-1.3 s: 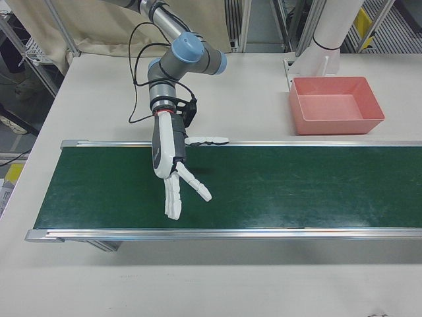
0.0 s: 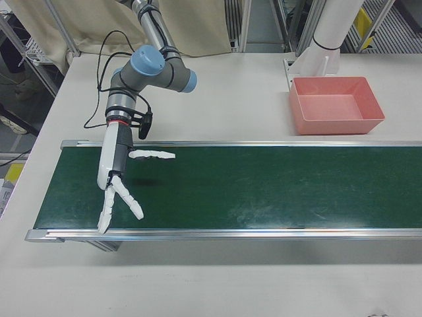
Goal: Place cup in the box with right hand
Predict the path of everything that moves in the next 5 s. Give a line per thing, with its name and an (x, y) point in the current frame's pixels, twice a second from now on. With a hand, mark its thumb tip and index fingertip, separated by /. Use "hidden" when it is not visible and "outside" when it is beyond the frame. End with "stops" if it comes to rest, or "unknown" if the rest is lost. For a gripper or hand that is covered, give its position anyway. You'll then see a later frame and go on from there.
blue plastic cup: hidden hidden hidden hidden hidden hidden (341, 184) (292, 184) (244, 184) (227, 177) (224, 166)
white five-fingered robot hand: (175, 156)/(141, 218) (171, 162)/(138, 219) (171, 165)/(138, 221) (176, 161)/(144, 225) (179, 160)/(149, 226) (182, 160)/(154, 226) (185, 160)/(160, 225) (200, 157)/(180, 221) (215, 154)/(201, 218) (222, 151)/(217, 203) (226, 149)/(232, 183)

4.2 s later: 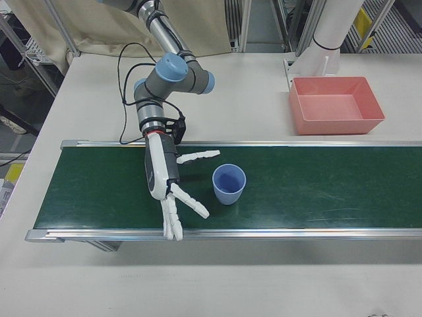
blue plastic cup: (229, 184) (226, 174) (224, 163) (273, 119) (327, 73) (342, 60) (357, 47) (323, 109) (332, 112) (341, 116) (347, 119)
white five-fingered robot hand: (220, 153)/(207, 217) (224, 150)/(222, 197) (228, 148)/(236, 177) (279, 108)/(295, 127) (332, 64)/(355, 80) (342, 50)/(373, 70) (353, 35)/(390, 61) (353, 28)/(388, 63) (298, 72)/(310, 118) (243, 116)/(233, 173) (204, 146)/(179, 211)

